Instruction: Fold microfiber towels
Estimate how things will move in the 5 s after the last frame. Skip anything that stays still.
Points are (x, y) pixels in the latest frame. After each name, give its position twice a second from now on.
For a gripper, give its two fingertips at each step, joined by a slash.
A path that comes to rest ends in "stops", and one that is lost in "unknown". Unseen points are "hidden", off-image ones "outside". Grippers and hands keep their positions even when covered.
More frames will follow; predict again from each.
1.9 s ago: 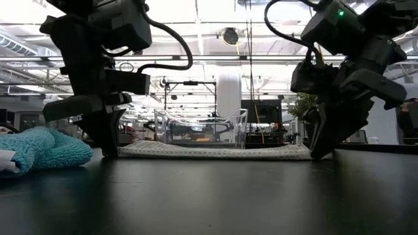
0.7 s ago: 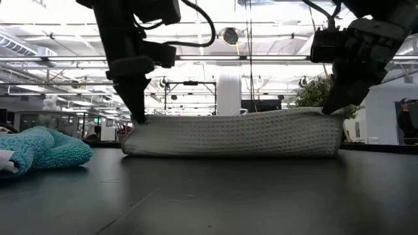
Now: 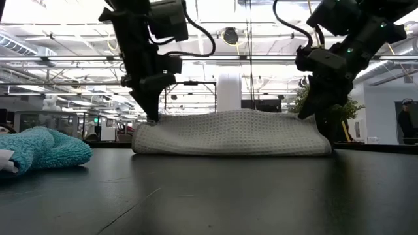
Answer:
gray waffle towel: (232, 134) (232, 140) (232, 145) (231, 146) (231, 146) (231, 147) (230, 147) stops
robot's left gripper: (156, 121)/(156, 121) (157, 142)/(157, 142) (156, 140)/(157, 141) (154, 135)/(157, 139) (162, 115)/(166, 118) (149, 145)/(152, 149) (143, 150)/(145, 154) (138, 154)/(141, 158) (139, 154)/(142, 158) stops
robot's right gripper: (301, 117)/(301, 117) (310, 125)/(310, 125) (305, 137)/(305, 137) (302, 136)/(302, 136) (287, 106)/(289, 108) (294, 128)/(294, 129) (293, 147)/(293, 148) (323, 153)/(323, 153) (314, 120)/(315, 123) (320, 134)/(327, 141) (315, 155)/(323, 159)

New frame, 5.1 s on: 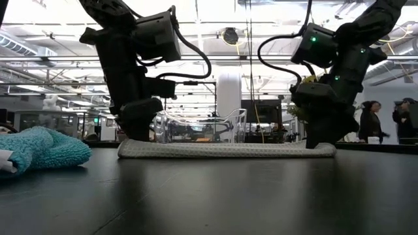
gray waffle towel: (227, 149) (227, 149) (225, 148) (241, 149) (249, 145) (243, 136) (234, 130) (233, 130) (231, 130) (233, 130) (239, 131)
robot's left gripper: (141, 154)/(144, 157) (139, 152)/(142, 155) (162, 130)/(166, 130) (145, 160)/(148, 164) (171, 156)/(175, 157) (182, 150)/(187, 151) (186, 149)/(191, 149) (175, 120)/(180, 120) (161, 144)/(165, 146) (189, 148)/(194, 149) (171, 130)/(176, 130)
robot's right gripper: (313, 156)/(321, 160) (314, 158)/(315, 158) (317, 159)/(317, 159) (323, 155)/(323, 155) (327, 130)/(327, 130) (277, 92)/(277, 92) (227, 91)/(227, 91) (223, 88)/(223, 88) (224, 88)/(224, 88) (226, 84)/(226, 84) (236, 92)/(236, 92)

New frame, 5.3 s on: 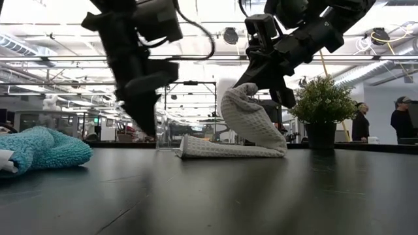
gray waffle towel: (243, 131) (235, 131) (221, 129) (231, 127) (238, 127) (238, 134) (221, 143) (189, 144) stops
robot's left gripper: (149, 137)/(153, 138) (134, 139)/(137, 141) (143, 148)/(146, 150) (159, 155)/(163, 157) (187, 155)/(193, 156) (187, 156)/(193, 156) (172, 157)/(177, 158) (152, 107)/(147, 111) (145, 130)/(130, 138) (161, 130)/(149, 140) (150, 135)/(148, 136)
robot's right gripper: (236, 91)/(236, 91) (224, 90)/(224, 90) (222, 87)/(222, 87) (223, 86)/(223, 86) (232, 82)/(232, 82) (223, 77)/(227, 86) (238, 91)/(241, 98) (238, 87)/(241, 94) (240, 86)/(243, 94) stops

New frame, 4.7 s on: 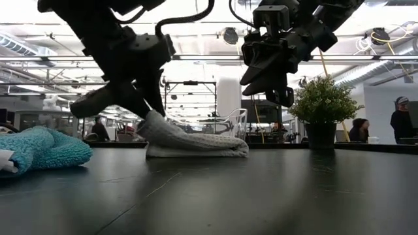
gray waffle towel: (191, 141) (188, 143) (190, 143) (199, 144) (214, 146) (224, 146) (227, 146) (221, 146) (221, 147) (223, 147) (225, 147)
robot's left gripper: (164, 118)/(158, 124) (153, 136)/(150, 139) (160, 136)/(157, 140) (160, 138)/(157, 142) (135, 134)/(133, 137) (205, 107)/(207, 107) (218, 133)/(221, 133) (211, 148)/(214, 148) stops
robot's right gripper: (243, 84)/(245, 92) (243, 84)/(245, 92) (226, 101)/(226, 102) (232, 152)/(232, 152) (262, 146)/(262, 146) (252, 132)/(252, 132) (249, 132)/(249, 132) (251, 138)/(251, 138) (266, 147)/(266, 147) (252, 131)/(252, 131) (269, 158)/(269, 158)

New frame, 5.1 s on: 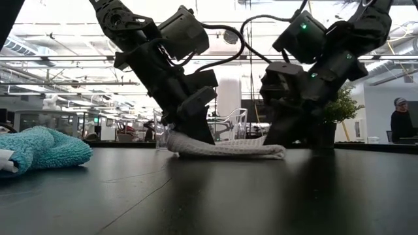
gray waffle towel: (225, 147) (221, 147) (221, 147) (221, 147) stops
robot's left gripper: (209, 150)/(212, 150) (207, 150)/(210, 151) (208, 150)/(211, 151) (208, 151)/(211, 151) (208, 151)/(211, 151) (181, 114)/(185, 112) (148, 133)/(166, 128) (152, 148)/(176, 136) (161, 157)/(184, 141) (162, 143)/(183, 124) (153, 149)/(175, 133)
robot's right gripper: (273, 155)/(273, 155) (290, 132)/(290, 132) (276, 148)/(285, 158) (256, 146)/(268, 158) (259, 166)/(260, 167) (257, 164)/(258, 165) (256, 158)/(256, 159) stops

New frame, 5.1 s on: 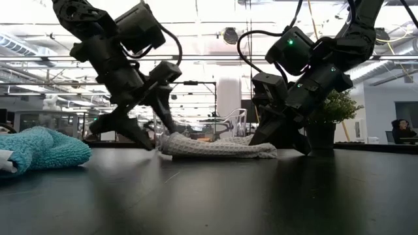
gray waffle towel: (217, 146) (218, 146) (218, 146) (217, 147) (217, 146) (213, 146) (208, 123) (202, 96) (198, 101) (199, 124) (202, 129)
robot's left gripper: (153, 151)/(175, 134) (166, 155)/(187, 137) (162, 148)/(183, 130) (166, 145)/(186, 128) (169, 158)/(190, 141) (179, 151)/(181, 150) (195, 128)/(196, 127) (193, 77)/(193, 76) (181, 88)/(181, 87) (183, 123)/(184, 122) (185, 123)/(186, 123)
robot's right gripper: (255, 156)/(256, 157) (254, 155)/(255, 156) (253, 155)/(254, 156) (253, 154)/(254, 155) (252, 153)/(252, 155) (249, 151)/(250, 152) (234, 121)/(234, 122) (221, 66)/(221, 67) (221, 89)/(221, 90) (219, 106)/(219, 107) (225, 113)/(226, 114)

